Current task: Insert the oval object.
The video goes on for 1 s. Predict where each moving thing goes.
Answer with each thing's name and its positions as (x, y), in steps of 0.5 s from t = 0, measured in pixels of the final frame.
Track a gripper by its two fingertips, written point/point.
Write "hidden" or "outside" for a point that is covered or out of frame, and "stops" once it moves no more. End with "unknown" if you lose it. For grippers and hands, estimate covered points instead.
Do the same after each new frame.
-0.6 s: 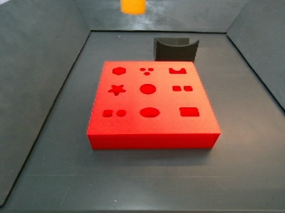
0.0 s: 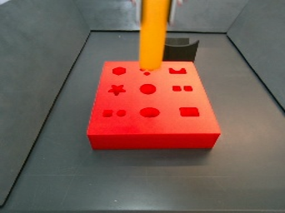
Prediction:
orange oval peg: (153, 34) (160, 69) (156, 86)
robot gripper: (139, 24)/(170, 24) (148, 65)/(175, 64) (144, 83)/(170, 81)

